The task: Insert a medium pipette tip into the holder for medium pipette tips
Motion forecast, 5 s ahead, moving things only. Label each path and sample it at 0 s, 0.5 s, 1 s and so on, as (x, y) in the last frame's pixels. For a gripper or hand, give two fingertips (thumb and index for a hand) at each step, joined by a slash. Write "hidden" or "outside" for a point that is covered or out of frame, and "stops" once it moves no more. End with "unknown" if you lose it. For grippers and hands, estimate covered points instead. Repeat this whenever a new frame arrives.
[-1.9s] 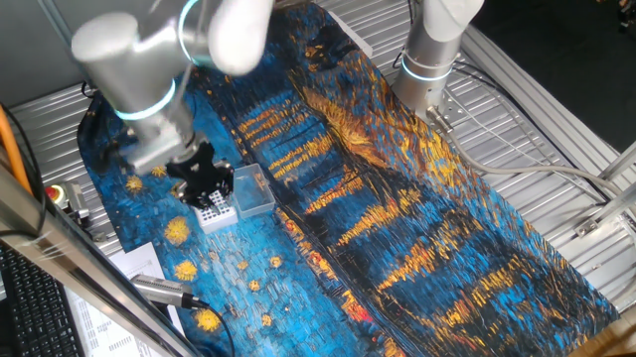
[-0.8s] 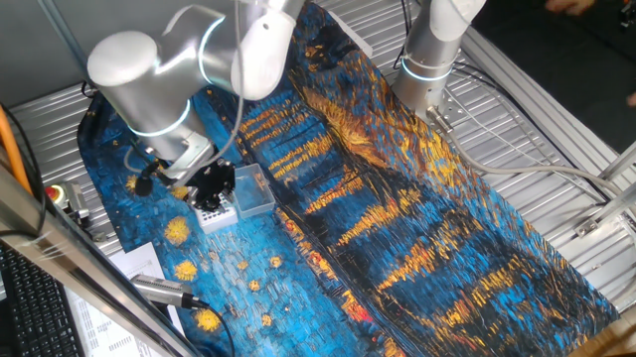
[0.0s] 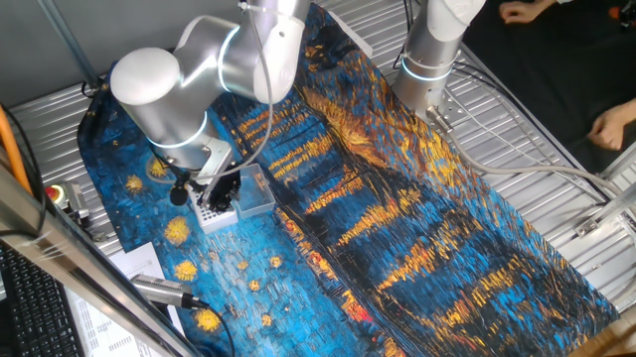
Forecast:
human hand on the right: (592, 130)/(590, 139) (594, 110)/(604, 126) outside outside outside outside outside outside outside outside outside

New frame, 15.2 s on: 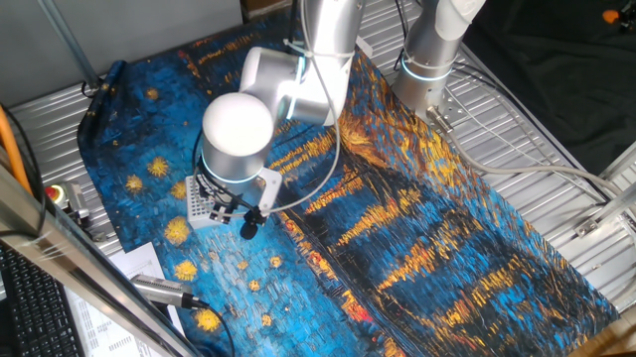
gripper: (227, 208)/(227, 208) (225, 209)/(225, 209) (226, 209)/(224, 215) (226, 210)/(222, 218) (226, 214)/(222, 221) (225, 219)/(221, 226) (220, 225)/(220, 226) (219, 226)/(218, 228) (220, 224)/(217, 230) (218, 225)/(218, 225) (218, 224)/(218, 224)

